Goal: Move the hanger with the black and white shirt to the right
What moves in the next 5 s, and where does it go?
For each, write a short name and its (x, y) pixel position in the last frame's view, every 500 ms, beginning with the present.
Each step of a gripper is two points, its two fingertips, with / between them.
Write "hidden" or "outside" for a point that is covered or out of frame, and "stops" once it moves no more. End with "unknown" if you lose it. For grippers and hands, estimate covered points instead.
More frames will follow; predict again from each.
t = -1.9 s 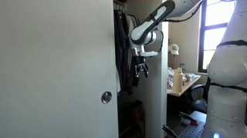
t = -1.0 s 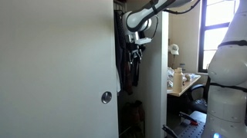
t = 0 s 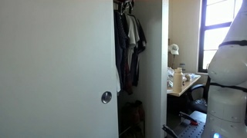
gripper: (130, 14)/(122, 18) (126, 6)/(119, 11) (122, 6)/(115, 10) (120, 7)/(112, 12) (119, 7)/(111, 11) (118, 4)/(110, 6) (120, 3)/(112, 4) (122, 5)/(114, 8) (120, 9)/(112, 12) (117, 9)/(109, 12) (115, 10)/(107, 13)

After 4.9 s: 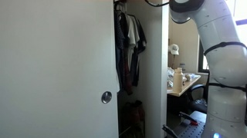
gripper: (115, 9)/(107, 13) (115, 12)/(109, 14) (115, 16)/(114, 16) (116, 17)/(115, 17) (115, 16)/(115, 17) (114, 16)/(114, 16) (114, 14)/(113, 14) (114, 12)/(113, 12) (114, 10)/(114, 10) stops

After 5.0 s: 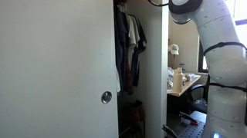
black and white patterned shirt on hanger: (120, 46) (120, 46) (120, 46) (120, 45) (120, 44) (121, 43) (123, 41) (125, 40) stops
gripper: (114, 9)/(114, 10) (113, 9)/(113, 9) (113, 8)/(112, 8) (112, 6)/(112, 7) (114, 5)/(113, 5) (117, 3)/(116, 3) (122, 0)/(122, 1) outside outside outside/(129, 0) (130, 0)/(130, 0)

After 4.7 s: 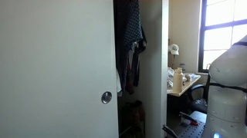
black and white patterned shirt on hanger: (126, 41) (127, 41) (128, 41) (133, 40) (143, 42) (168, 55) (172, 54) (173, 51) (157, 49) (149, 47) (144, 46)
gripper: outside/(130, 0) (130, 0)/(130, 0) outside outside outside outside outside outside outside outside outside

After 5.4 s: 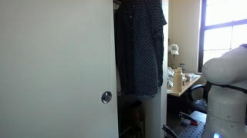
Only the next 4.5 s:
black and white patterned shirt on hanger: (140, 45) (136, 45) (132, 45) (129, 45) (126, 45) stops
gripper: outside outside (134, 1)/(134, 2) (125, 1)/(125, 2) (120, 3)/(119, 3) (119, 4)/(119, 4) (117, 7)/(116, 7) (117, 4)/(114, 6) outside outside

